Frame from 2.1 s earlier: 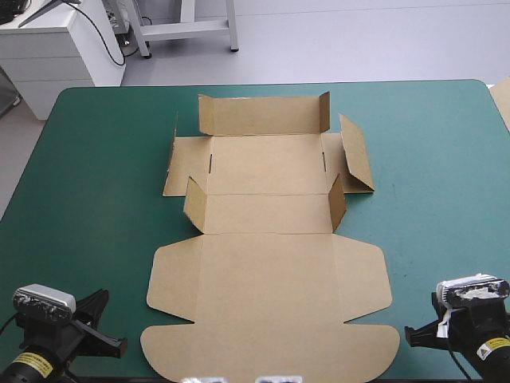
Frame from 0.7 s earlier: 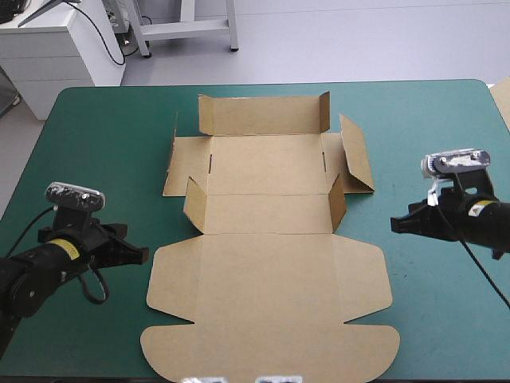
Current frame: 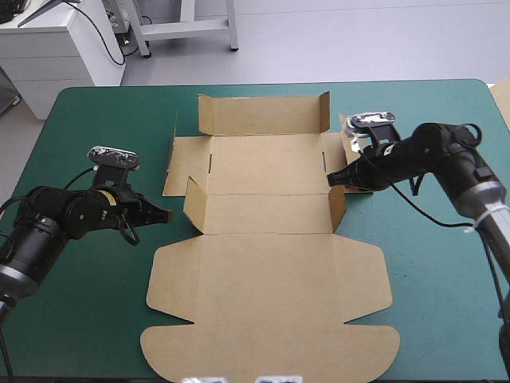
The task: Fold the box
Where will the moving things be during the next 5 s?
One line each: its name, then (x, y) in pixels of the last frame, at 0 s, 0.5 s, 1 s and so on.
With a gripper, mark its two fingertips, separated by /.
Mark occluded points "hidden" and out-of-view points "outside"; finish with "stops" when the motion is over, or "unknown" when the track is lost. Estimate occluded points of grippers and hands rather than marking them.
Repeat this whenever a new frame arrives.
brown cardboard box: (269, 240) (269, 240) (269, 240) (278, 248) (276, 252) (246, 270) (249, 275) stops
left gripper: (137, 210)/(143, 212) (136, 211)/(142, 213) (136, 211)/(142, 213) (136, 211)/(142, 213) (136, 211)/(142, 213) (136, 212)/(142, 215) (136, 212)/(142, 215) (136, 212)/(142, 215) (136, 214)/(141, 216) (117, 217)/(123, 219) (86, 221)/(91, 224)
right gripper: (350, 181)/(366, 180) (336, 189)/(352, 187) (334, 201)/(346, 198) (335, 200)/(341, 197) (314, 179)/(318, 174) (264, 186)/(266, 180) (261, 192)/(262, 186) (266, 183)/(270, 168) (331, 159)/(342, 146) (387, 183)/(402, 175) (406, 219)/(421, 214)

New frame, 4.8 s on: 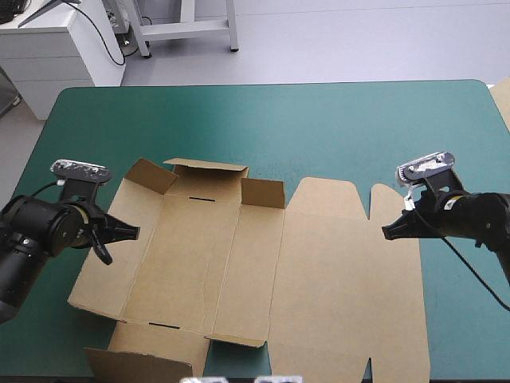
left gripper: (97, 219)/(103, 222) (65, 223)/(72, 226) (33, 206)/(57, 215) (48, 199)/(61, 208) (67, 202)/(68, 211) (87, 226)/(86, 235) (116, 261)/(113, 271) (118, 264)/(114, 273) (120, 267)/(115, 274) (116, 252)/(111, 257) (112, 237)/(107, 239)
right gripper: (410, 215)/(425, 210) (400, 226)/(415, 221) (398, 222)/(413, 218) (397, 221)/(412, 216) (397, 221)/(412, 216) (397, 220)/(412, 216) (397, 219)/(412, 215) (397, 220)/(412, 215) stops

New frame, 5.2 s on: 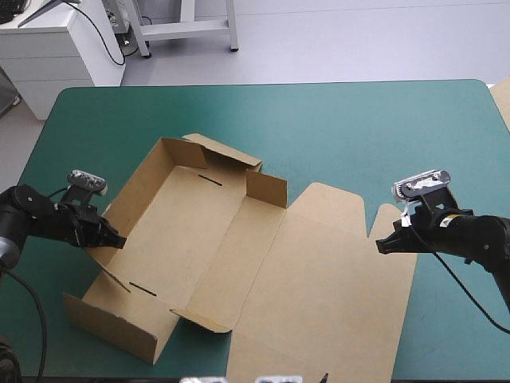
brown cardboard box: (245, 271) (260, 254) (276, 252) (281, 253) (285, 255) stops
left gripper: (111, 231)/(105, 233) (147, 180)/(143, 177) (186, 157)/(184, 152) (224, 152)/(224, 147) (237, 155)/(237, 150) (250, 158)/(250, 152) stops
right gripper: (396, 224)/(411, 219) (396, 224)/(411, 219) (396, 224)/(411, 219) (396, 222)/(411, 217) (395, 214)/(410, 210) (394, 207)/(410, 202) (410, 149)/(425, 144) (393, 136)/(407, 131) (387, 154)/(399, 148) (380, 171)/(391, 164) (373, 186)/(384, 179)

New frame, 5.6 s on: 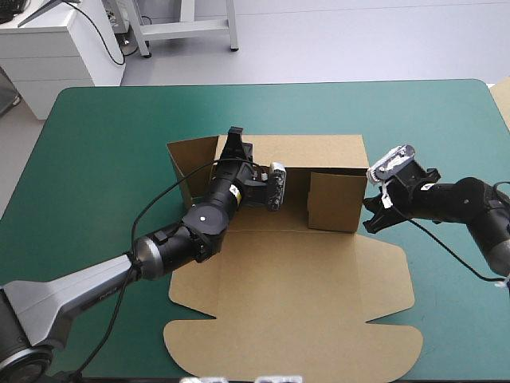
brown cardboard box: (288, 257) (288, 257) (292, 254) (294, 251) (295, 252) (299, 254) (302, 256) (302, 262) (300, 267) (298, 265) (296, 249)
left gripper: (252, 157)/(252, 152) (252, 157)/(252, 152) (248, 156)/(248, 151) (248, 156)/(248, 150) (256, 163)/(255, 147) (288, 181)/(287, 162) (291, 181)/(290, 162) (182, 141)/(191, 135) (86, 129)/(105, 134) (75, 154)/(88, 157) (103, 176)/(110, 179)
right gripper: (364, 203)/(375, 196) (352, 200)/(370, 188) (349, 187)/(369, 177) (354, 177)/(370, 172) (355, 177)/(366, 173) (356, 176)/(364, 172) (356, 175)/(364, 172) (362, 179)/(370, 176) (367, 183)/(375, 181) (363, 180)/(371, 178) (356, 160)/(363, 158)

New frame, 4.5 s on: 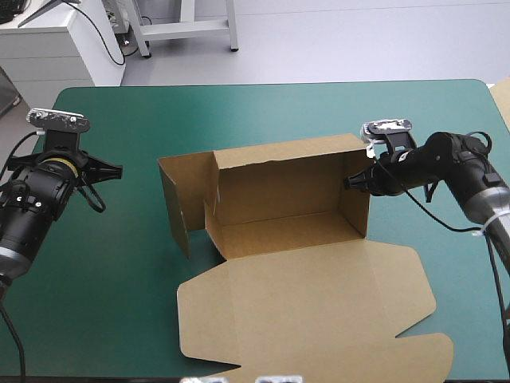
brown cardboard box: (298, 266) (296, 250) (292, 245) (288, 241) (283, 236) (283, 236) (284, 235) (291, 236) (300, 238) (294, 236) (290, 229)
left gripper: (73, 152)/(86, 155) (101, 176)/(108, 178) (120, 178)/(125, 182) (138, 179)/(143, 186) (156, 181)/(160, 189) (129, 178)/(134, 184) (102, 174)/(108, 178) (88, 170)/(94, 173) (109, 163)/(113, 169) (145, 159)/(146, 167) (164, 161)/(165, 168)
right gripper: (364, 182)/(372, 180) (356, 161)/(364, 158) (357, 156)/(365, 155) (359, 152)/(367, 151) (361, 148)/(369, 148) (356, 159)/(367, 159) (351, 171)/(365, 170) (351, 175)/(365, 173) (359, 167)/(371, 164) (367, 162)/(378, 159) (367, 154)/(379, 152)

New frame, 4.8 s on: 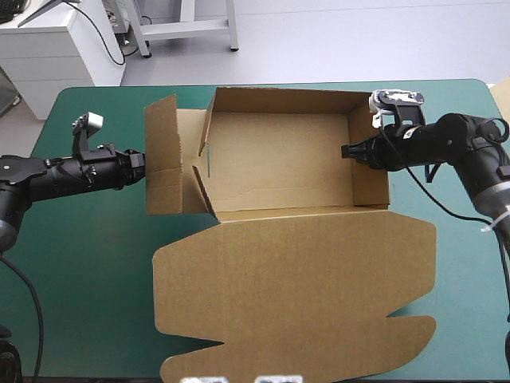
brown cardboard box: (290, 232) (288, 226) (280, 234) (283, 234) (283, 235) (278, 239) (271, 243) (264, 249) (261, 255) (260, 261) (260, 264)
left gripper: (161, 160)/(162, 167) (170, 164)/(171, 170) (182, 169)/(183, 175) (192, 175)/(192, 181) (195, 177)/(196, 186) (203, 180)/(200, 189) (195, 175)/(185, 181) (192, 173)/(179, 176) (194, 179)/(182, 179) (198, 189)/(187, 189) (207, 185)/(195, 185)
right gripper: (367, 160)/(379, 157) (362, 149)/(373, 147) (340, 152)/(351, 150) (339, 152)/(350, 150) (337, 154)/(348, 151) (331, 158)/(342, 156) (326, 163)/(337, 160) (326, 172)/(337, 170) (326, 186)/(337, 184) (319, 196)/(332, 195) (312, 189)/(329, 186)

